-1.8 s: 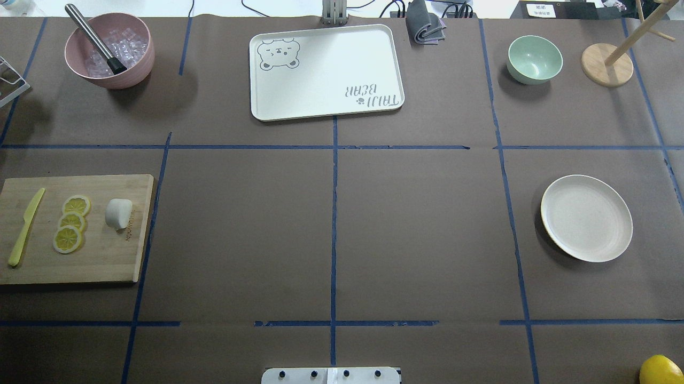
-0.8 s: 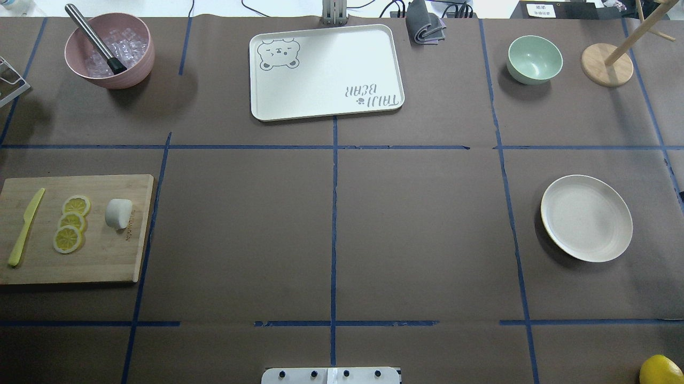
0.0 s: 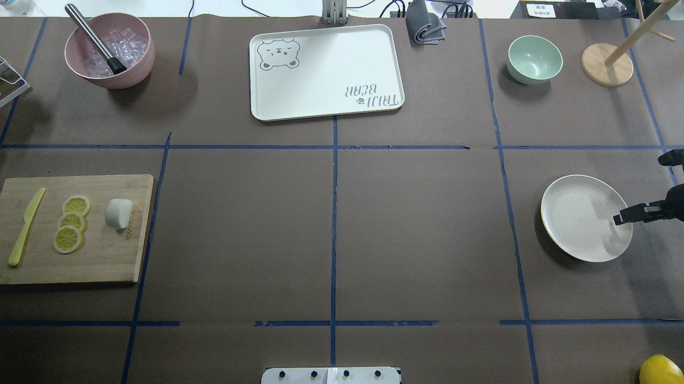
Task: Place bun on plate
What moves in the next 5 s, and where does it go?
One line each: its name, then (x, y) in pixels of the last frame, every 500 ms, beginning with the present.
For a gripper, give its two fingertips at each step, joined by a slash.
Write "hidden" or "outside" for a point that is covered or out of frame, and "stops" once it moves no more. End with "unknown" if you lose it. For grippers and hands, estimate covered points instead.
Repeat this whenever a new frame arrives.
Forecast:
white round plate: (587, 218) (583, 220) (529, 200) (421, 189) (361, 206) (324, 220) (333, 216) (340, 215) stops
robot's right gripper: (615, 221)/(641, 218) (614, 215)/(618, 214) (583, 196)/(585, 195) (462, 186)/(463, 186) (368, 213)/(370, 214) (365, 219)/(367, 220) (373, 213)/(390, 217) (420, 176)/(458, 181) (502, 144)/(541, 143) (632, 158)/(670, 148) outside

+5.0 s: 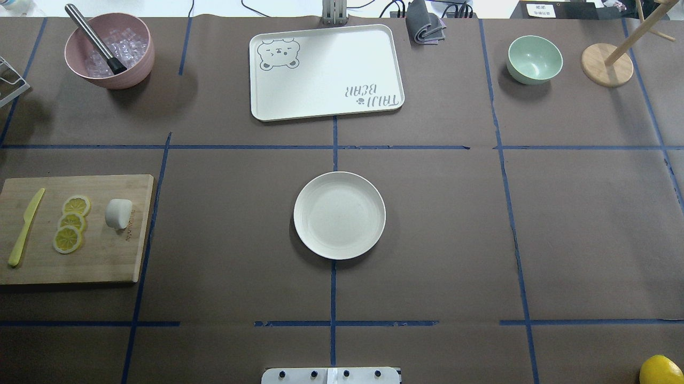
white bun: (119, 213) (119, 213) (119, 213) (119, 213) (115, 215) (124, 209) (168, 198) (274, 211) (328, 220) (342, 224) (342, 224)
robot's left gripper: outside (33, 169)/(72, 176) (81, 193)/(120, 196) (91, 203)/(130, 208) (107, 206)/(124, 208) (119, 204)/(128, 205) (158, 188)/(167, 189) (267, 206)/(277, 205) (330, 212)/(339, 211) (330, 223)/(355, 219) (308, 208)/(351, 208)

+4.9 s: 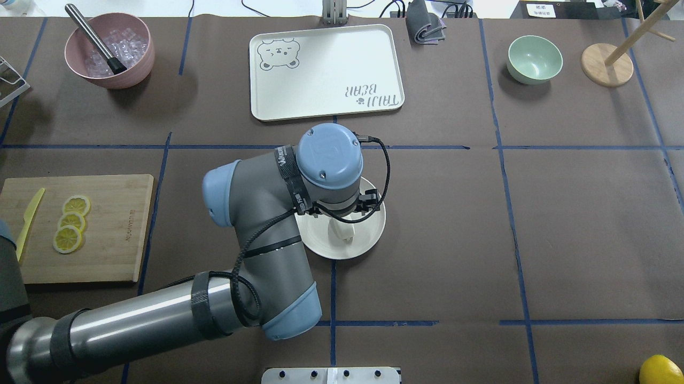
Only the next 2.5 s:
robot's left gripper: (317, 213)/(359, 211) (232, 180)/(279, 188) (59, 114)/(101, 133) outside outside outside

